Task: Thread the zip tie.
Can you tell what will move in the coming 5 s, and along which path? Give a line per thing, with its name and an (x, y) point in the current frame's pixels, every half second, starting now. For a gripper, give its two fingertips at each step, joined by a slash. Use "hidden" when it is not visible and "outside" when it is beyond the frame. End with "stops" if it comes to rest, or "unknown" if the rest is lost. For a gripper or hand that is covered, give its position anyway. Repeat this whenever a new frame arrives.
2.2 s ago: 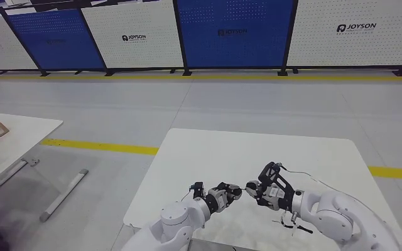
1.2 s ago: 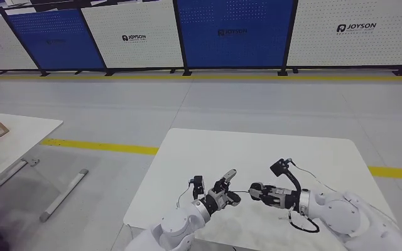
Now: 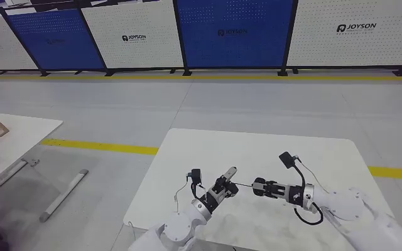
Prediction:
robot's left gripper: (233, 184)/(235, 167) (233, 184)/(237, 170) (228, 182)/(230, 163) (225, 194)/(228, 166) (235, 194)/(229, 157) (242, 203)/(234, 165) (243, 204)/(235, 166) (246, 190)/(243, 180) (245, 186)/(245, 186) (244, 184)/(244, 184) (238, 179)/(238, 179)
robot's right gripper: (251, 185)/(251, 185) (251, 184)/(251, 184) (252, 182)/(252, 182) (251, 183)/(251, 183) (250, 186)/(251, 185) (251, 185)/(252, 185) (251, 185)/(251, 185) (251, 185)/(251, 185) (251, 185)/(251, 185) (248, 195)/(265, 176) (258, 196)/(276, 181)

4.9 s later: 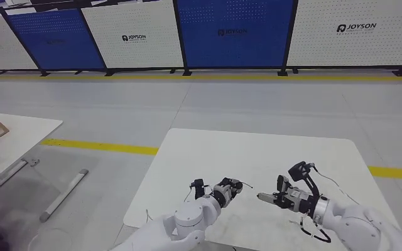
robot's left gripper: (238, 179)/(238, 179) (236, 176)/(236, 176) (234, 177)/(234, 177) (237, 179)/(237, 179) (239, 179)/(239, 179) (241, 179)/(241, 179) (241, 179)/(241, 179) (241, 180)/(241, 180) (243, 181)/(243, 180) (241, 182)/(242, 182) (242, 197)/(245, 176)
robot's right gripper: (258, 197)/(276, 181) (261, 193)/(273, 186) (261, 188)/(263, 193) (260, 186)/(260, 194) (261, 183)/(260, 192) (256, 186)/(255, 191) (255, 189)/(255, 189) stops

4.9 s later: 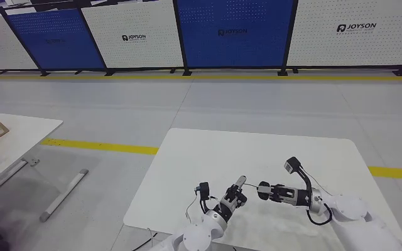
black zip tie: (247, 184) (242, 190) (242, 190) (242, 189) (242, 189) (240, 189) (237, 188) (238, 182) stops
robot's left gripper: (241, 193)/(244, 175) (244, 198)/(246, 176) (243, 195)/(242, 174) (243, 189)/(244, 179) (246, 187)/(246, 186) (240, 185)/(240, 185) (237, 184)/(237, 184) (241, 178)/(242, 178) stops
robot's right gripper: (256, 189)/(256, 189) (253, 193)/(253, 193) (253, 193)/(253, 194) (253, 193)/(253, 194) (253, 193)/(253, 194) (262, 186)/(260, 193) (277, 183)/(274, 196) (277, 183)/(274, 196) (279, 186)/(278, 198) (289, 179)/(297, 194) (293, 185)/(310, 187)

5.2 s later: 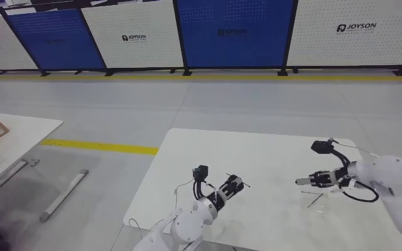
robot's right gripper: (296, 183)/(320, 180) (298, 183)/(320, 172) (293, 187)/(315, 171) (288, 195)/(309, 169) (288, 193)/(308, 167) (292, 199)/(308, 167) (297, 200)/(314, 168) (310, 200)/(325, 166) (309, 200)/(321, 165) (307, 198)/(312, 180) (309, 200)/(313, 185)

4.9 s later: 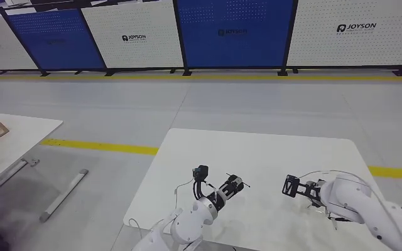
robot's right gripper: (309, 200)/(313, 185) (308, 201)/(312, 188) (306, 200)/(310, 188) (307, 197)/(309, 191) (309, 193)/(309, 193) (312, 194)/(312, 193) (308, 194)/(308, 194) (309, 198)/(309, 198) (311, 198)/(311, 197) stops

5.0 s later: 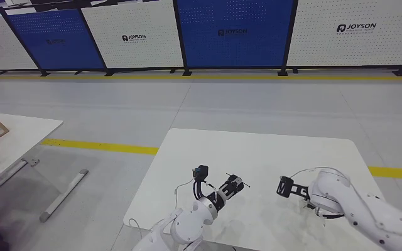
robot's right gripper: (308, 203)/(311, 194) (305, 201)/(308, 191) (305, 200)/(309, 186) (312, 197)/(322, 169) (310, 196)/(320, 160) (312, 185)/(318, 147) (315, 186)/(320, 149) (313, 199)/(317, 160) (314, 196)/(319, 157) (327, 210)/(332, 168) (328, 221)/(332, 179)

